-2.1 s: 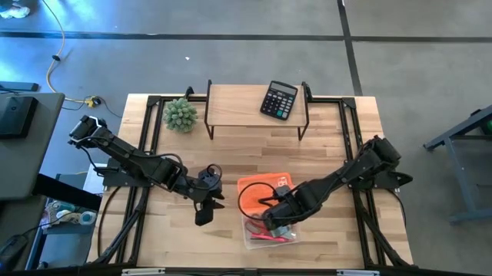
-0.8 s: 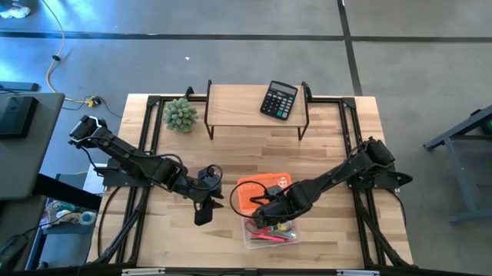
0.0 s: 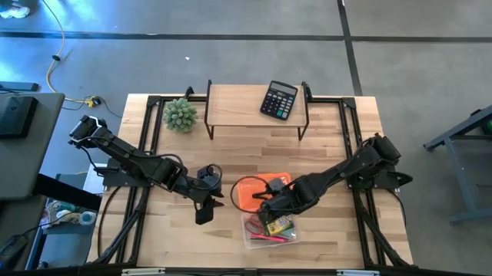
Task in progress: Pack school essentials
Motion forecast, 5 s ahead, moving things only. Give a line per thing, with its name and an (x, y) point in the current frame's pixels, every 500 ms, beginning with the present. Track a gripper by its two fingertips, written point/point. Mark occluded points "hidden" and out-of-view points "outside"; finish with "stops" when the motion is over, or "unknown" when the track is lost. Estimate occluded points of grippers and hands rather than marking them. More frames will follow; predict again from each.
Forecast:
robot's left gripper: (223, 198)/(224, 205) (224, 191)/(225, 198) (223, 185)/(226, 190) (223, 176)/(226, 180) (232, 187)/(234, 191) (245, 204)/(246, 210) (243, 221)/(243, 228) (249, 219)/(249, 226) (250, 211)/(251, 218) (252, 208)/(253, 215) (252, 206)/(253, 212)
robot's right gripper: (271, 214)/(277, 211) (288, 184)/(294, 181) (299, 177)/(305, 175) (296, 177)/(301, 175) (292, 165)/(296, 164) (288, 163)/(291, 162) (284, 161)/(288, 159) (284, 162)/(287, 161) (282, 171)/(285, 169) (278, 176)/(281, 175) (274, 180)/(276, 178)

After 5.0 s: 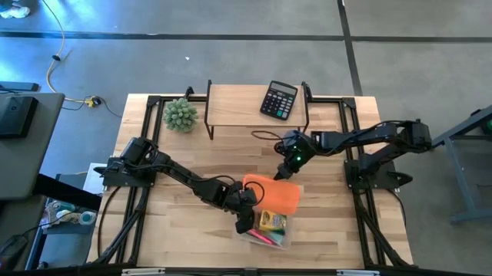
robot's left gripper: (252, 206)/(253, 212) (252, 206)/(254, 212) (253, 206)/(255, 212) (253, 205)/(255, 211) (253, 210)/(255, 216) (240, 221)/(241, 228) (227, 226)/(229, 233) (225, 232)/(227, 239) (232, 228)/(235, 234) (240, 224)/(243, 229) (242, 222)/(246, 228)
robot's right gripper: (274, 180)/(276, 178) (273, 185)/(276, 182) (273, 190)/(276, 187) (273, 196)/(275, 193) (273, 199)/(275, 195) (271, 200)/(273, 196) (270, 203)/(273, 199) (270, 203)/(272, 199) (269, 205)/(271, 202) (266, 215)/(268, 211) (265, 214)/(267, 211)

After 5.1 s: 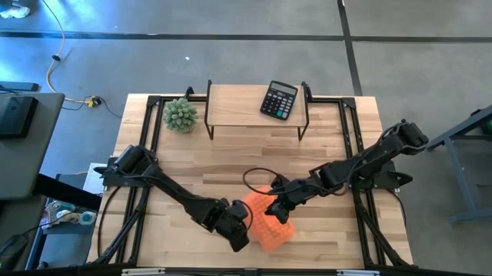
clear pencil case with orange lid: (266, 219) (265, 219) (265, 219) (266, 219) (266, 216) (267, 210) (268, 206) stops
robot's left gripper: (240, 224)/(243, 230) (246, 214)/(248, 221) (255, 201)/(257, 208) (257, 197)/(258, 204) (254, 203)/(255, 210) (250, 206)/(252, 212) (250, 205)/(252, 211) (251, 204)/(253, 210) (251, 202)/(253, 208) (248, 200)/(250, 206) (248, 201)/(250, 206)
robot's right gripper: (265, 214)/(267, 210) (277, 222)/(280, 218) (285, 244)/(287, 239) (287, 252)/(288, 247) (289, 241)/(292, 236) (294, 219)/(298, 215) (296, 204)/(300, 199) (298, 206)/(302, 202) (283, 208)/(287, 203) stops

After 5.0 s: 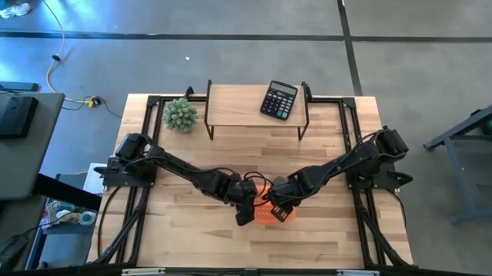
robot's left gripper: (248, 201)/(250, 206) (250, 204)/(251, 207) (248, 201)/(249, 204) (248, 197)/(250, 200) (247, 187)/(248, 191) (240, 149)/(240, 152) (216, 143)/(216, 146) (199, 145)/(199, 148) (191, 145)/(191, 148) (192, 156)/(192, 158) (192, 163)/(192, 164)
robot's right gripper: (284, 207)/(288, 203) (283, 204)/(287, 199) (288, 201)/(291, 196) (288, 201)/(292, 196) (283, 186)/(285, 181) (289, 159)/(290, 152) (297, 151)/(298, 146) (304, 144)/(305, 140) (307, 146)/(307, 142) (308, 152)/(307, 148) (306, 156)/(306, 151)

